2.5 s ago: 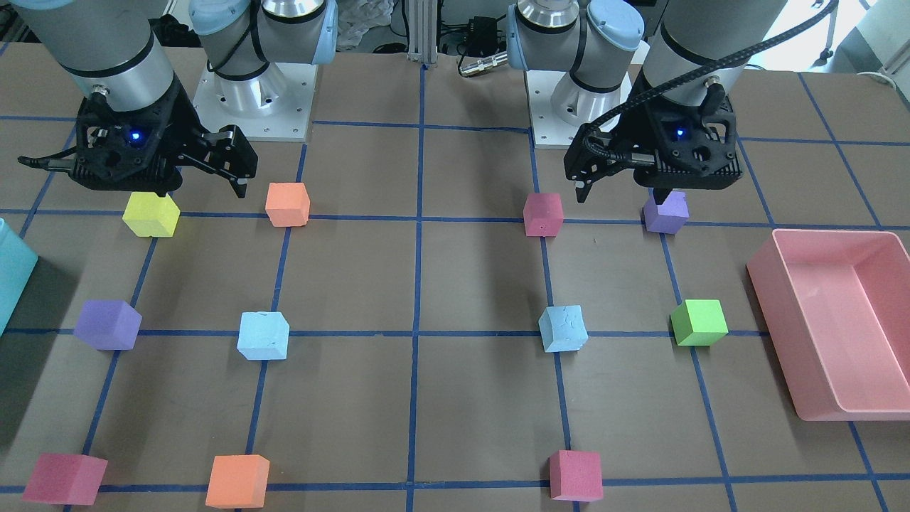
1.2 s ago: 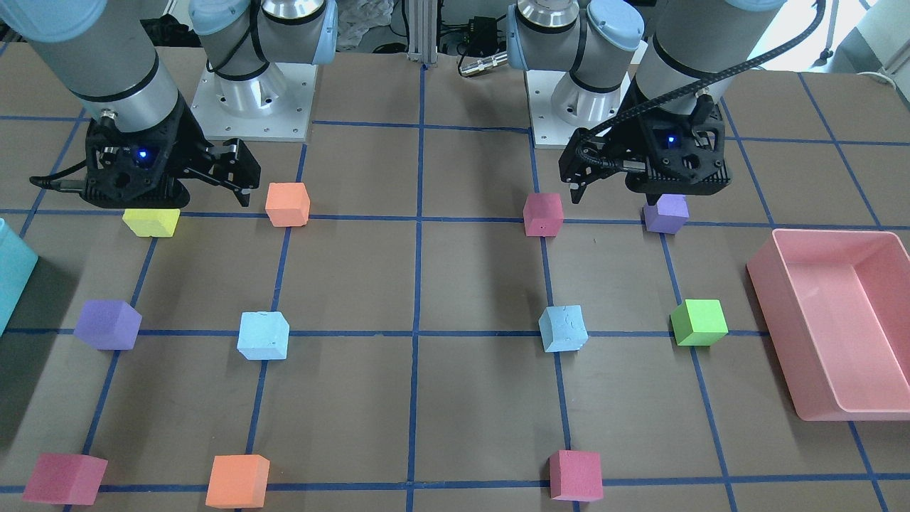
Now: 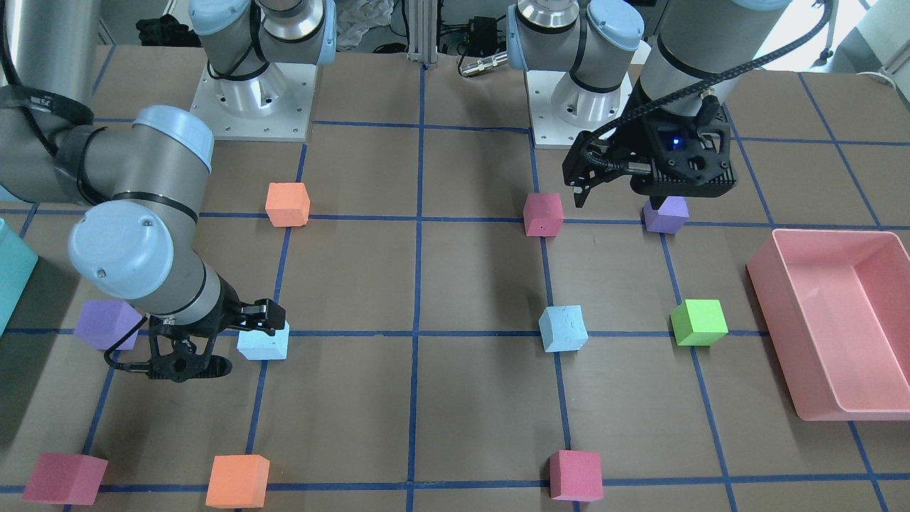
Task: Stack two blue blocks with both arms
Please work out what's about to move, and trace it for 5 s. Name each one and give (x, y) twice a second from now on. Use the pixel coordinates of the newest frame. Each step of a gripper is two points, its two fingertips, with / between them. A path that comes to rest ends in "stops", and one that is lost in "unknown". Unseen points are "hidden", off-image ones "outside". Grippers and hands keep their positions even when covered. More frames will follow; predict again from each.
light blue block: (263, 336) (263, 336) (263, 336) (286, 324) (329, 301) (372, 279) (414, 275) stops
robot's left gripper: (649, 206)/(580, 204) (651, 207)/(582, 205) (651, 207)/(582, 205) (651, 207)/(581, 205) (651, 207)/(582, 205) (651, 207)/(581, 205) (651, 207)/(581, 205) (650, 207)/(581, 205) (638, 235)/(572, 233) (615, 282)/(556, 280) (594, 308)/(541, 306)
robot's right gripper: (271, 329)/(211, 330) (280, 339)/(223, 341) (287, 339)/(233, 341) (287, 347)/(245, 348) (296, 341)/(264, 342) (385, 290)/(355, 288) (431, 284)/(402, 282) (434, 280)/(406, 277) (433, 279)/(406, 276) (436, 280)/(390, 275) (422, 281)/(372, 276)

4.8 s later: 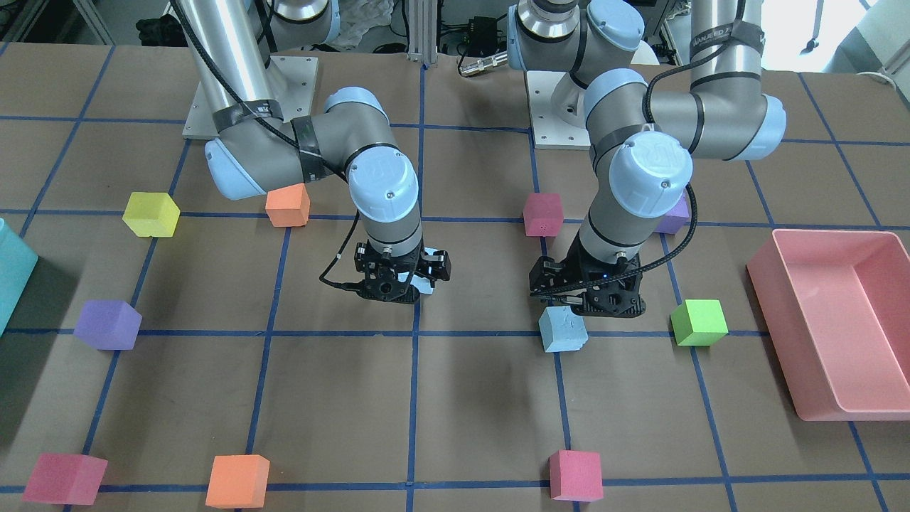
light blue block: (563, 329) (561, 329) (559, 329) (543, 323) (495, 294) (434, 253) (418, 246) stops
robot's left gripper: (599, 300)/(544, 298) (590, 322)/(539, 320) (579, 325)/(537, 323) (568, 325)/(539, 324) (492, 285)/(461, 280) (435, 255)/(410, 251) (427, 249)/(402, 246) (428, 247)/(403, 243) (432, 249)/(401, 245) (446, 251)/(393, 243) (540, 246)/(476, 239)
robot's right gripper: (431, 282)/(383, 276) (380, 276)/(325, 271) (312, 270)/(250, 265) (284, 263)/(215, 256) (278, 240)/(207, 237) (247, 233)/(174, 231) (228, 215)/(154, 213) (233, 206)/(160, 204) stops

